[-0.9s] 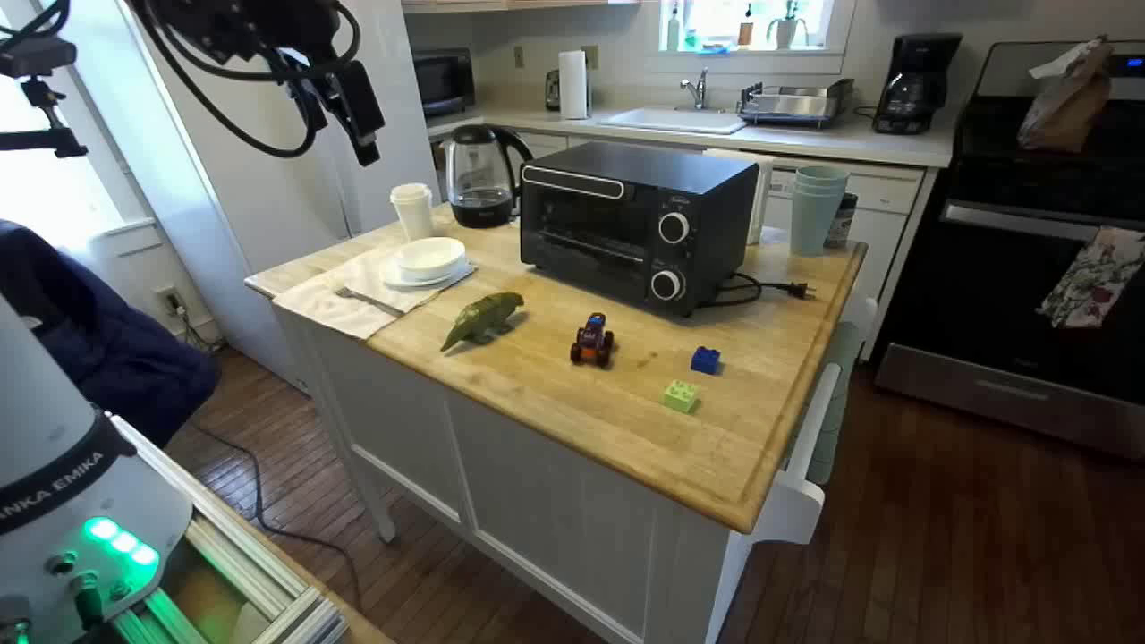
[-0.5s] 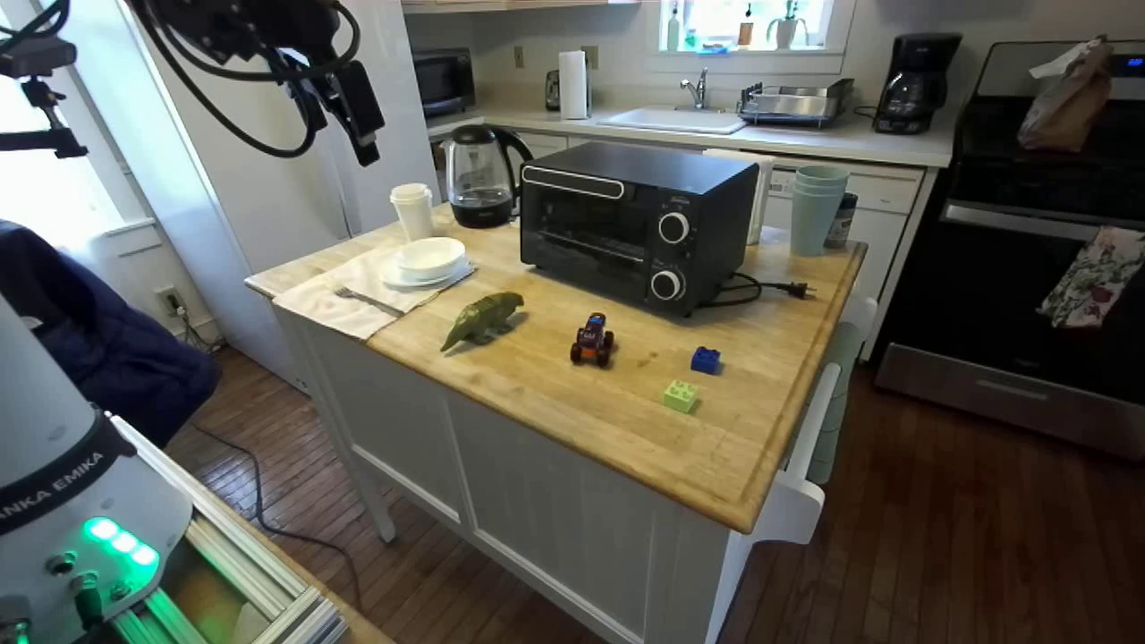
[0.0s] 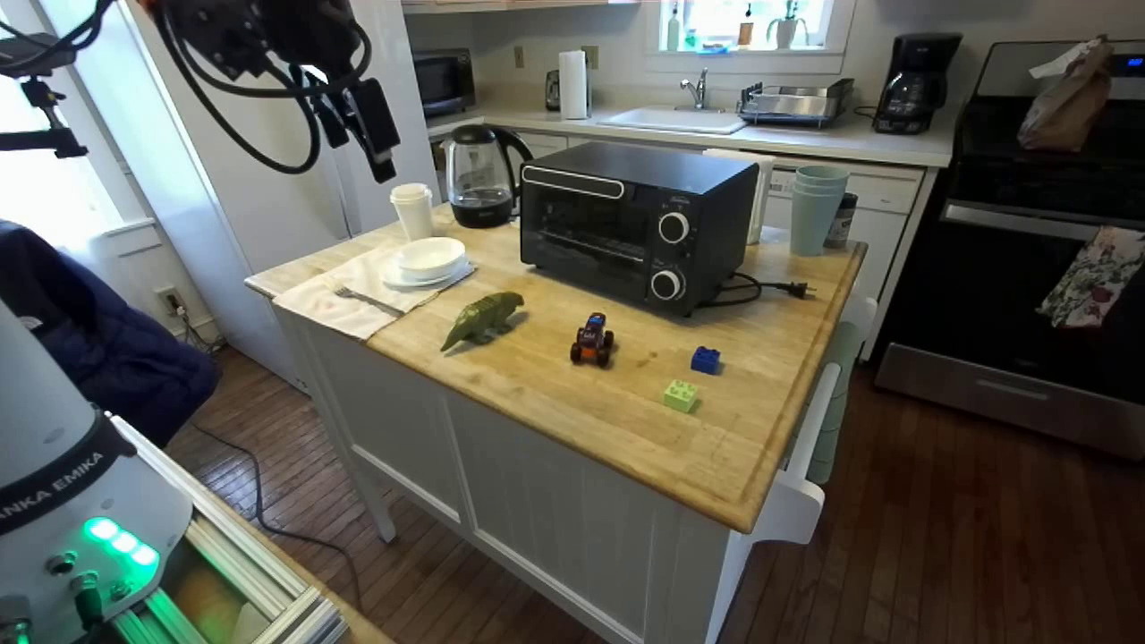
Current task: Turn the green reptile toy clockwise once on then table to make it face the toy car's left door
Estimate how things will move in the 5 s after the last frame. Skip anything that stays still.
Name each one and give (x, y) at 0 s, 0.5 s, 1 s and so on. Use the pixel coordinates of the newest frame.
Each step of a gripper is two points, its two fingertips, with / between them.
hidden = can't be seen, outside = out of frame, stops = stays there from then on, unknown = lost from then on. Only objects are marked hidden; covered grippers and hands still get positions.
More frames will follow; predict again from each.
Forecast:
gripper: (387, 178)/(345, 146) (452, 232)/(417, 206) (480, 280)/(449, 256) (490, 303)/(464, 279) (491, 316)/(467, 291) (493, 318)/(467, 294) (490, 317)/(480, 303) (493, 311)/(491, 298) (494, 312)/(497, 299) stops

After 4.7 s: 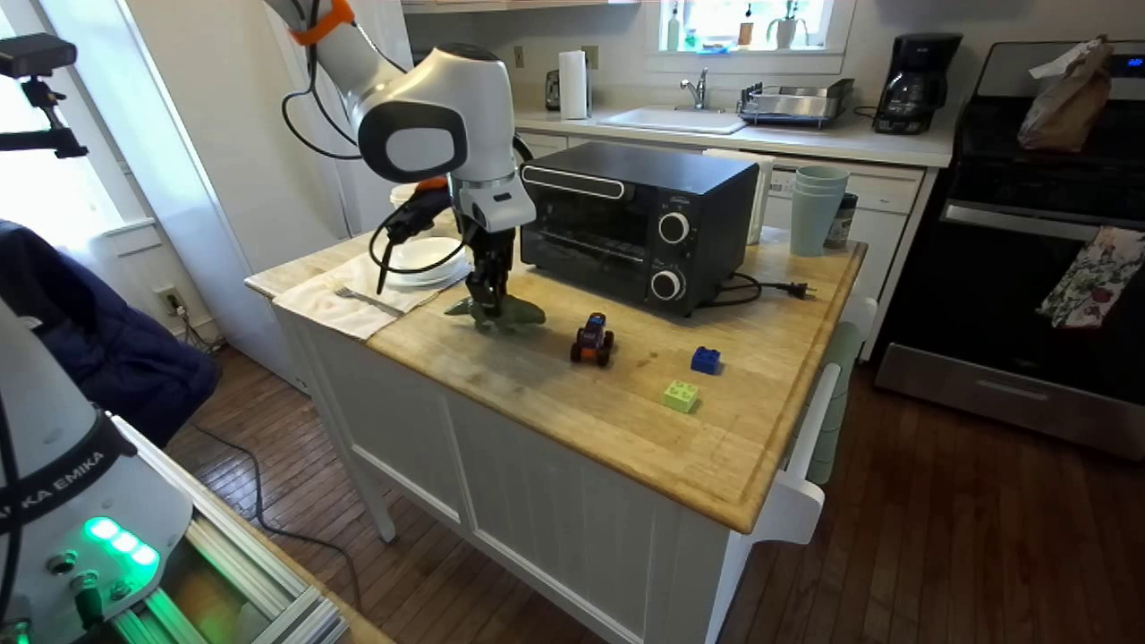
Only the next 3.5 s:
gripper: (494, 314)/(501, 301) (490, 316)/(499, 304) (497, 324)/(508, 312) (498, 325)/(509, 313) (494, 324)/(509, 309) (490, 309)/(516, 279) (486, 285)/(494, 256) (472, 276)/(459, 250)

